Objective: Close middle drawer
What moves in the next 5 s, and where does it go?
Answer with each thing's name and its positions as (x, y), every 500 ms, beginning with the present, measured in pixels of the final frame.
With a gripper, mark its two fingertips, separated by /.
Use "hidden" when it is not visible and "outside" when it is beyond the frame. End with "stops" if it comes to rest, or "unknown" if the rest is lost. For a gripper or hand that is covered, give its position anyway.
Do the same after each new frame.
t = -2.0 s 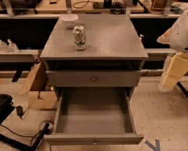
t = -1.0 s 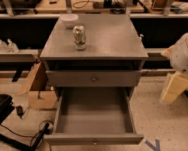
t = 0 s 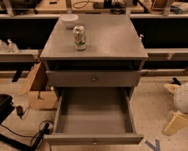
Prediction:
grey wooden drawer with metal knob: (94, 117) (94, 117) (94, 117) (94, 117) (94, 117) (94, 117) (94, 117) (94, 116) (94, 115) (94, 113) (94, 111)
robot gripper with yellow fingers: (165, 86)/(165, 134) (155, 108)/(155, 140) (144, 131)/(144, 146) (137, 146)/(137, 150) outside outside (119, 150)/(119, 150) (116, 144)/(116, 147) (115, 139)/(115, 142) (114, 137)/(114, 140) (114, 134)/(114, 137)

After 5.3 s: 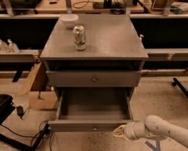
grey wooden drawer with metal knob: (94, 109) (94, 107) (94, 104) (94, 102) (94, 101) (94, 100) stops
robot gripper with yellow fingers: (113, 132)/(114, 135) (112, 127)/(112, 129) (110, 122)/(111, 124) (109, 117)/(109, 119) (108, 114)/(109, 117) (108, 113)/(109, 115) (108, 112)/(108, 117) (108, 111)/(107, 120) (108, 110)/(106, 123) (108, 110)/(108, 127) (108, 110)/(107, 125)

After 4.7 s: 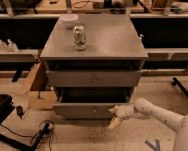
grey wooden drawer with metal knob: (94, 100) (94, 100) (94, 100) (94, 100) (94, 99) (94, 98) (94, 98) (94, 97) (94, 95) (94, 94) (94, 94)
robot gripper with yellow fingers: (108, 110)/(109, 128) (108, 110)/(107, 123) (106, 113)/(106, 117) (105, 114)/(106, 116) (105, 112)/(105, 114) (105, 111)/(106, 114) (105, 111)/(106, 113) (106, 108)/(106, 110) (106, 106)/(107, 108) (106, 104)/(107, 106) (110, 104)/(111, 107)

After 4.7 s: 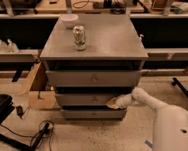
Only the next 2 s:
robot gripper with yellow fingers: (107, 104)/(108, 106) (112, 105)/(112, 107) (117, 106)/(117, 109) (128, 111)/(128, 114) (138, 113)/(139, 117)

